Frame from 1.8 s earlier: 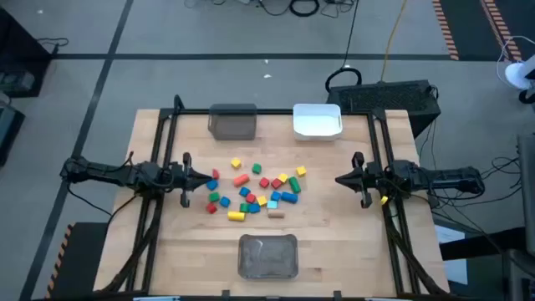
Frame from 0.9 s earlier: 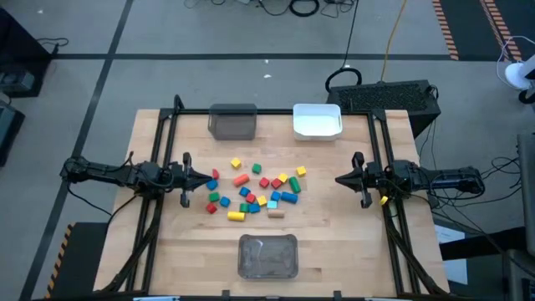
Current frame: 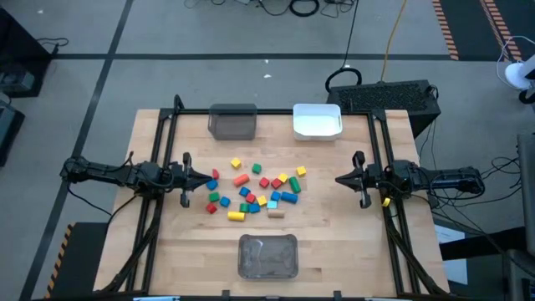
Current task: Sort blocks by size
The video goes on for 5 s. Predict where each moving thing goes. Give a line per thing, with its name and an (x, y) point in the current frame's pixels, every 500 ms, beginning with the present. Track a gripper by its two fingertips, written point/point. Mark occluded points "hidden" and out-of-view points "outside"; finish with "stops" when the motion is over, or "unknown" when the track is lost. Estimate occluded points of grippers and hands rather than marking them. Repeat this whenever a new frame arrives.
robot's left gripper: (213, 179)/(213, 180) (213, 179)/(213, 180) (212, 176)/(212, 177) (210, 166)/(210, 167) (213, 158)/(216, 165) (225, 144)/(228, 152) (239, 138)/(242, 146) (248, 142)/(250, 151) (247, 126)/(251, 134) (240, 120)/(245, 126) (236, 139)/(241, 146)
robot's right gripper: (335, 180)/(335, 180) (335, 175)/(335, 175) (332, 165)/(332, 164) (326, 165)/(328, 161) (315, 165)/(318, 157) (305, 166)/(306, 156) (301, 168)/(300, 159) (304, 180)/(303, 170) (301, 176)/(301, 165) (291, 167)/(291, 155) (295, 169)/(294, 158)

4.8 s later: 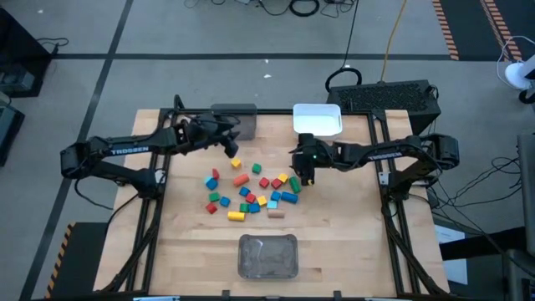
robot's left gripper: (234, 128)/(239, 135) (248, 154)/(251, 162) (256, 157)/(258, 165) stops
robot's right gripper: (290, 165)/(289, 154) (301, 174)/(300, 163) (302, 177)/(300, 166) (301, 177)/(300, 168) (300, 175)/(299, 169) (298, 163)/(298, 157) (303, 133)/(304, 127) (312, 119)/(316, 115) (310, 124)/(313, 120) (308, 126)/(314, 121) (296, 132)/(300, 123)

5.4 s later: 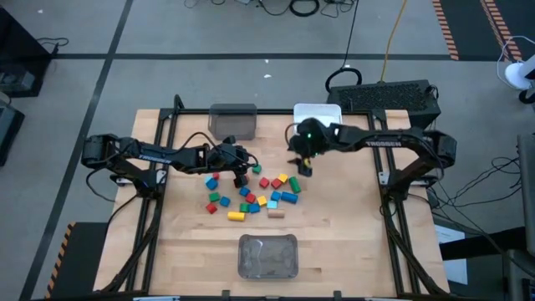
yellow cube: (283, 177) (283, 177) hidden (283, 175) (291, 159) (302, 138) (310, 132) (317, 126) hidden hidden hidden
robot's left gripper: (252, 156)/(254, 164) (252, 156)/(255, 164) (252, 156)/(255, 164) (254, 157)/(256, 165) (253, 161)/(254, 169) (251, 163)/(252, 171) (251, 163)/(252, 171) (251, 163)/(252, 171) (248, 160)/(249, 168) (244, 158)/(247, 166) (235, 156)/(240, 165)
robot's right gripper: (287, 163)/(287, 152) (284, 183)/(282, 172) (283, 186)/(282, 172) (283, 180)/(283, 174) (289, 164)/(290, 159) (304, 137)/(306, 132) (321, 123)/(324, 119) (320, 130)/(324, 126) (316, 128)/(322, 121) (302, 136)/(308, 127) (293, 147)/(297, 137)

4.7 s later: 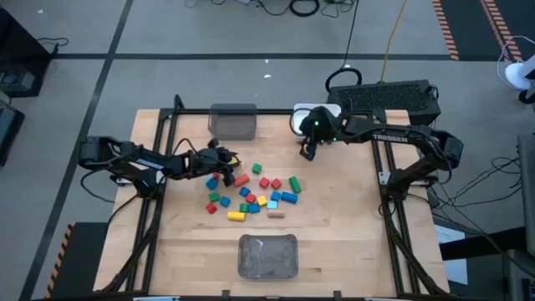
yellow cube: (234, 161) (235, 161) (235, 161) (240, 162) (251, 164) (258, 166) (260, 168) (262, 169) hidden hidden hidden
robot's left gripper: (238, 154)/(241, 162) (232, 156)/(238, 167) (233, 157)/(240, 168) (237, 160)/(241, 166) (255, 165)/(257, 171) (264, 166)/(264, 172) (265, 167)/(265, 174) (265, 168)/(265, 174) (264, 166)/(265, 174) (258, 167)/(260, 175) (257, 168)/(258, 176)
robot's right gripper: (298, 143)/(302, 133) (292, 147)/(296, 137) (289, 148)/(293, 138) (286, 151)/(288, 144) (276, 167)/(274, 160) (268, 175)/(262, 162) (265, 174)/(260, 164) (264, 173)/(261, 167) (268, 167)/(266, 161) (289, 139)/(288, 133) (306, 121)/(308, 115)

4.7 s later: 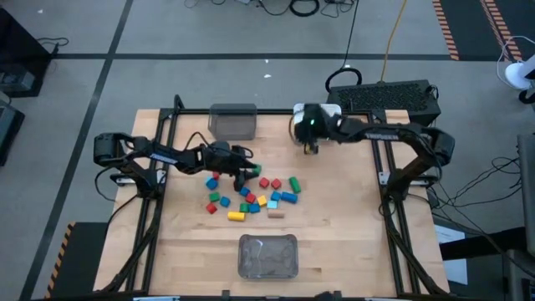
green cube: (257, 168) (257, 168) (257, 168) (257, 168) (257, 168) (258, 168) (260, 167) (262, 165) (263, 161) stops
robot's left gripper: (257, 168)/(259, 176) (256, 168)/(258, 176) (253, 169)/(255, 177) (248, 166)/(250, 174) (250, 161)/(250, 171) (256, 162)/(255, 172) (262, 163)/(262, 172) (262, 163)/(262, 169) (265, 161)/(266, 167) (268, 161)/(269, 166) (271, 162)/(271, 167)
robot's right gripper: (298, 130)/(298, 124) (309, 122)/(311, 116) (308, 124)/(311, 116) (302, 123)/(306, 114) (288, 147)/(289, 137) (286, 162)/(287, 151) (286, 170)/(287, 159) (285, 172)/(285, 160) (278, 174)/(276, 162) (271, 173)/(267, 159) (269, 173)/(266, 160)

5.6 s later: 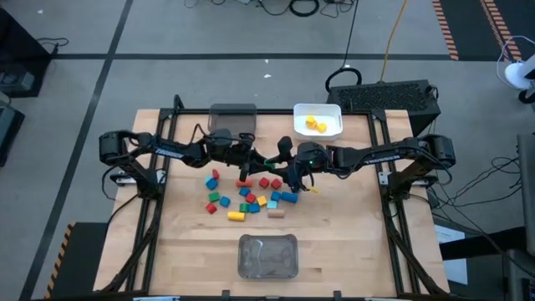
green cube: (268, 163) (269, 161) (277, 155) (291, 141) hidden hidden hidden hidden (322, 117) stops
robot's left gripper: (272, 164)/(272, 169) (272, 163)/(271, 169) (268, 158)/(267, 164) (261, 156)/(261, 161) (249, 161)/(250, 166) (246, 161)/(248, 167) (246, 167)/(248, 173) (248, 171)/(249, 179) (258, 176)/(257, 184) (265, 173)/(262, 183) (267, 175)/(262, 188)
robot's right gripper: (268, 169)/(266, 162) (270, 167)/(268, 161) (275, 162)/(273, 156) (292, 142)/(290, 135) (307, 126)/(309, 120) (314, 125)/(317, 119) (311, 118)/(316, 109) (306, 129)/(310, 120) (300, 152)/(302, 142) (301, 165)/(303, 154) (302, 170)/(303, 160)

